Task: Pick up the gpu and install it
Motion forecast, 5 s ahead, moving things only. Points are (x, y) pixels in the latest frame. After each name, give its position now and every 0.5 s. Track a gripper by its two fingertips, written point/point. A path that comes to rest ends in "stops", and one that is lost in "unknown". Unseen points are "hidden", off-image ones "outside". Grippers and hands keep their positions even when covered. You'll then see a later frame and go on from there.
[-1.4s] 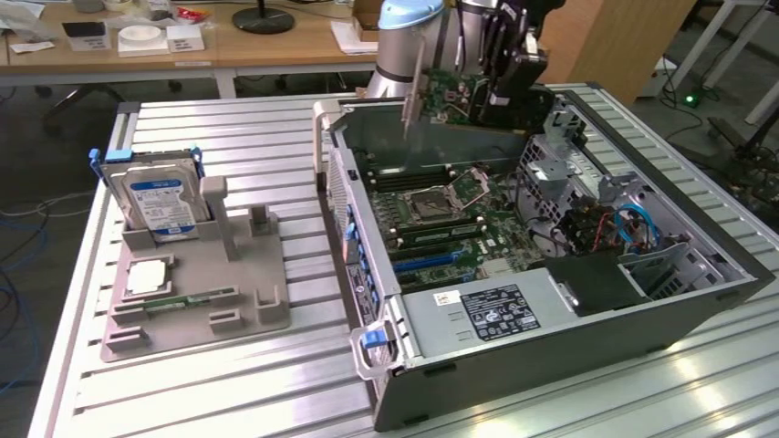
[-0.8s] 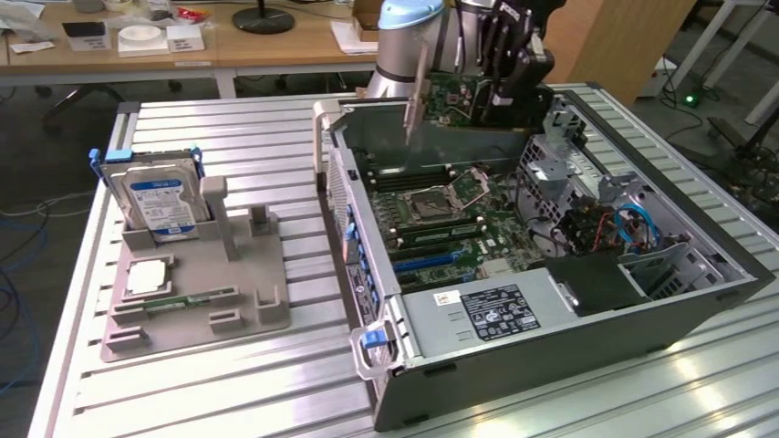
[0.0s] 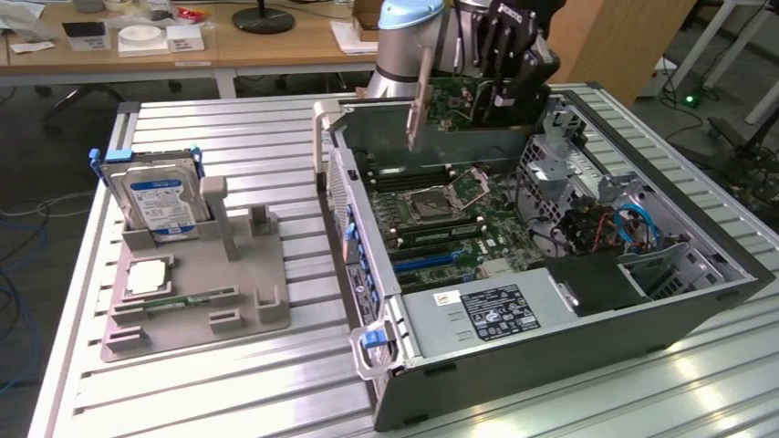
graphics card: (480, 101) (479, 100) (478, 100) (478, 100) (478, 103) (477, 106) (476, 111) (475, 115) (475, 118) (474, 123) (472, 129)
gripper: (482, 113)/(490, 122) (480, 112)/(487, 120) (480, 112)/(487, 120) (480, 112)/(487, 120) (480, 112)/(487, 121) (478, 117)/(485, 126) (478, 122)/(485, 130) (477, 125)/(483, 134) (478, 127)/(484, 136) (479, 131)/(485, 140) (477, 138)/(484, 147)

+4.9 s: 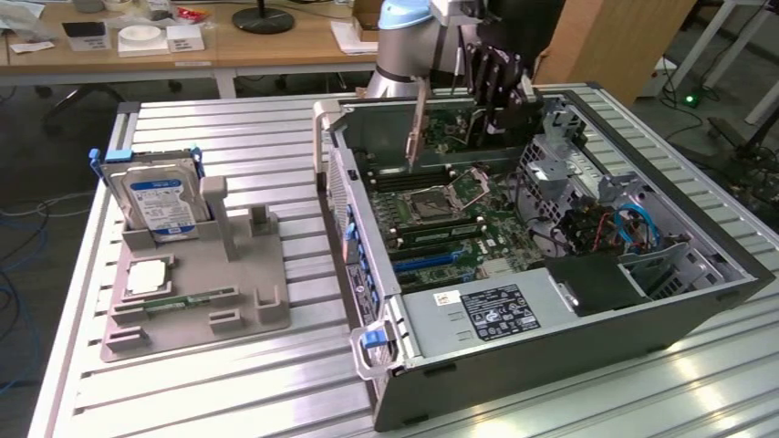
graphics card: (473, 128) (467, 134) (463, 139) (459, 145) (454, 154) (450, 162) (449, 169) (449, 176) (450, 183) (449, 190) (448, 195)
gripper: (478, 136)/(484, 145) (472, 142)/(478, 151) (466, 147)/(472, 156) (464, 153)/(469, 162) (455, 159)/(460, 169) (454, 167)/(459, 176) (453, 175)/(458, 185) (453, 181)/(458, 191) (455, 189)/(460, 199) (454, 195)/(459, 205) (453, 201)/(458, 211)

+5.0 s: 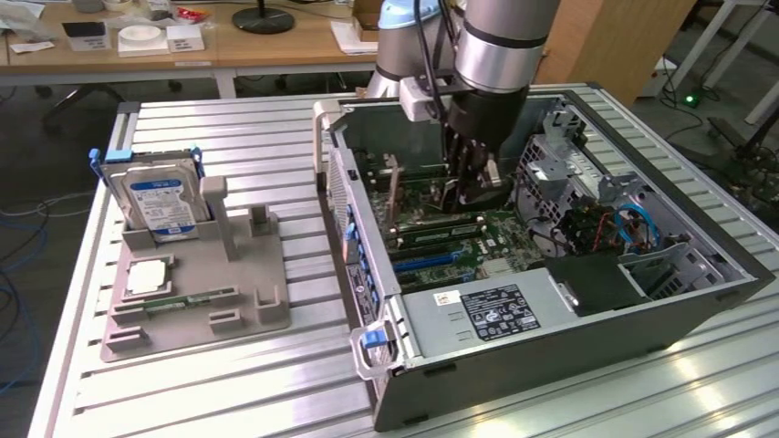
graphics card: (448, 195) (447, 200) (447, 206) (445, 211) (444, 216) (442, 220) (439, 225) (436, 230) (434, 233) stops
gripper: (453, 201)/(458, 211) (450, 205)/(455, 216) (451, 212)/(456, 222) (451, 217)/(455, 227) (449, 222)/(454, 232) (446, 225)/(451, 235) (445, 229)/(450, 239) (441, 233)/(446, 244) (440, 237)/(444, 248) stops

